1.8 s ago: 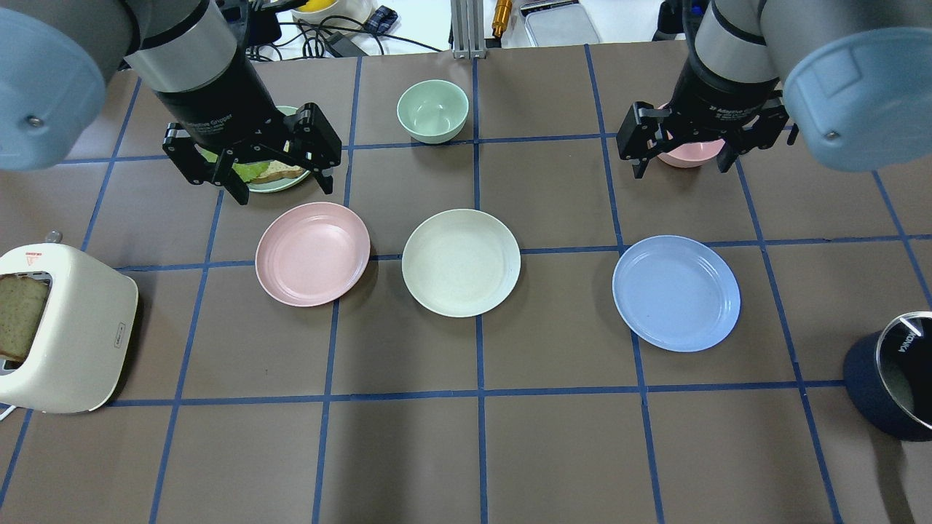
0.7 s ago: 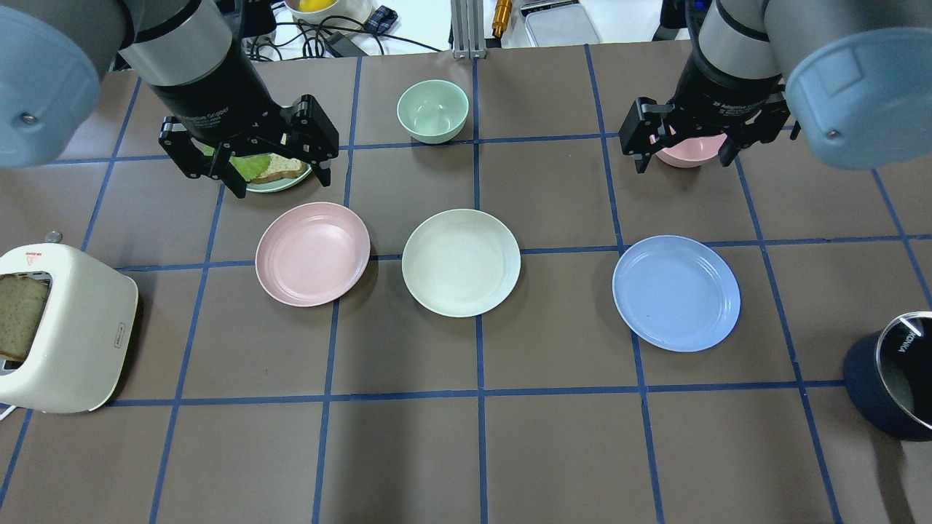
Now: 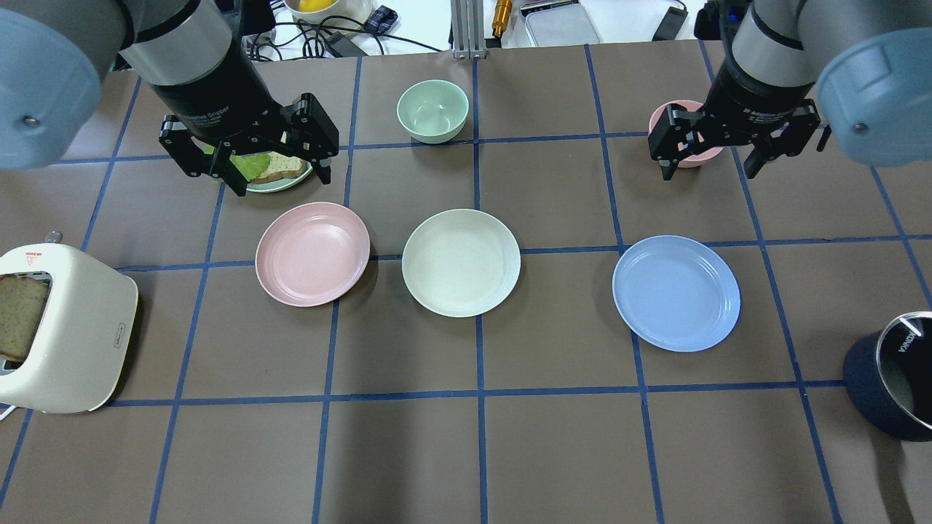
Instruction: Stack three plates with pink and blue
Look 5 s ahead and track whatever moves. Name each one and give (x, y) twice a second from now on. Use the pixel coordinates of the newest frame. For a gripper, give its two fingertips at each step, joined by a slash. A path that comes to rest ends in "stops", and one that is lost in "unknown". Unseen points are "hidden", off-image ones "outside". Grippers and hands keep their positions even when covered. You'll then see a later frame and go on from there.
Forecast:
blue plate: (676, 293) (676, 293) (676, 293) (676, 293) (676, 293) (674, 293) (669, 288) (675, 263) (671, 246) stops
robot's left gripper: (248, 189)/(325, 178) (248, 190)/(325, 179) (248, 190)/(325, 179) (248, 190)/(325, 179) (248, 190)/(325, 179) (248, 190)/(325, 179) (248, 190)/(325, 179) (273, 206)/(340, 196) (313, 248)/(367, 242) (342, 268)/(386, 267) (361, 269)/(372, 269)
robot's right gripper: (668, 174)/(744, 173) (708, 201)/(776, 208) (709, 252)/(762, 261) (714, 279)/(758, 288) (727, 293)/(750, 297) (721, 293)/(740, 298) (728, 294)/(729, 294) (736, 268)/(738, 269) (734, 250)/(735, 250) stops

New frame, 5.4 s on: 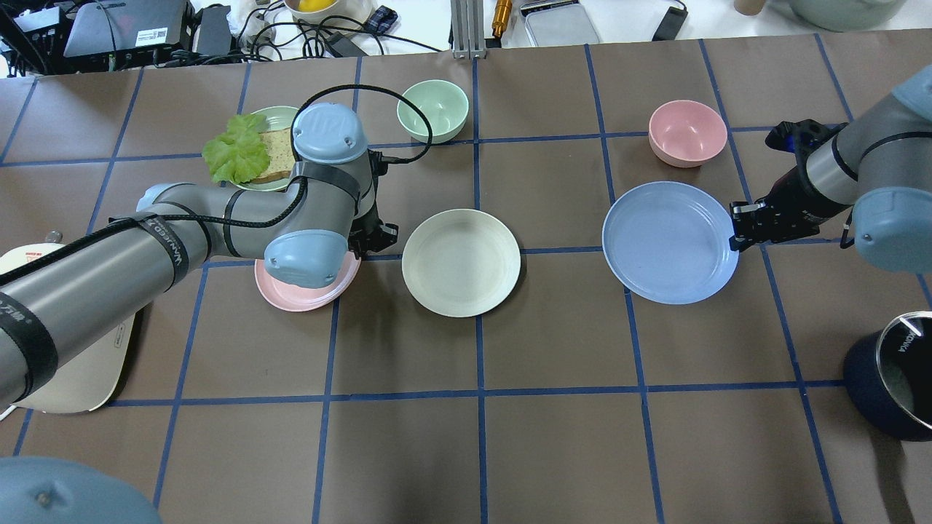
pink plate: (307, 259) (366, 241) (429, 256) (452, 262) (459, 263) stops
blue plate: (670, 242) (671, 240) (675, 235) (676, 235) (670, 235) (623, 231) (549, 222) (495, 229) (471, 245) (463, 259) (462, 261)
robot's left gripper: (360, 254)/(363, 254) (423, 229)/(426, 230) (494, 246)/(496, 246) (506, 254)/(512, 255) (480, 217)/(530, 216) (397, 190)/(462, 184) (312, 184)/(389, 172) (262, 205)/(341, 195) (245, 202)/(324, 193) (241, 200)/(320, 191) (239, 198)/(318, 189)
robot's right gripper: (734, 245)/(735, 245) (735, 243)/(736, 243) (740, 237)/(742, 237) (740, 238)/(742, 238) (739, 238)/(740, 239) (693, 235)/(694, 235) (611, 232)/(613, 232) (544, 245)/(545, 245) (530, 257)/(531, 257) (518, 257)/(530, 262) (552, 206)/(595, 217)

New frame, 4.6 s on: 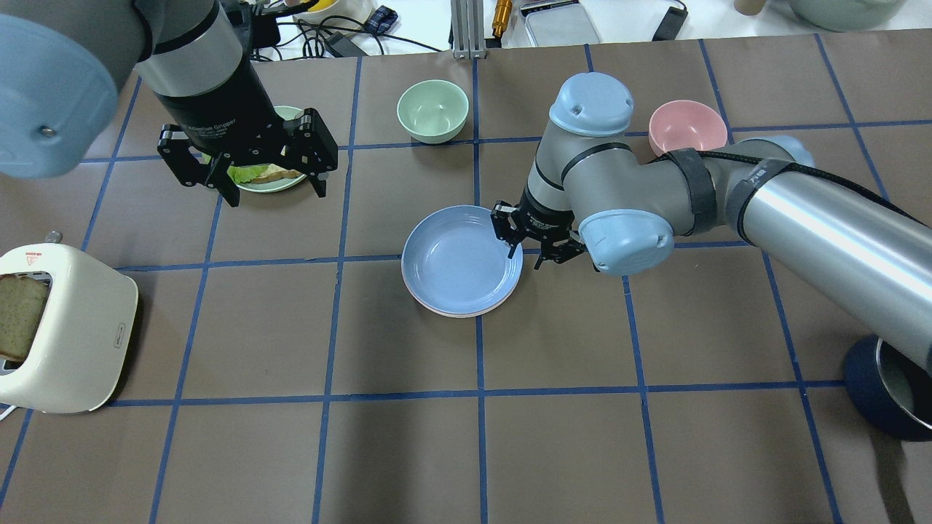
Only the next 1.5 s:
robot's right gripper: (518, 254)/(535, 261) (562, 197)/(608, 206) (628, 152)/(692, 151) (650, 153)/(726, 145)

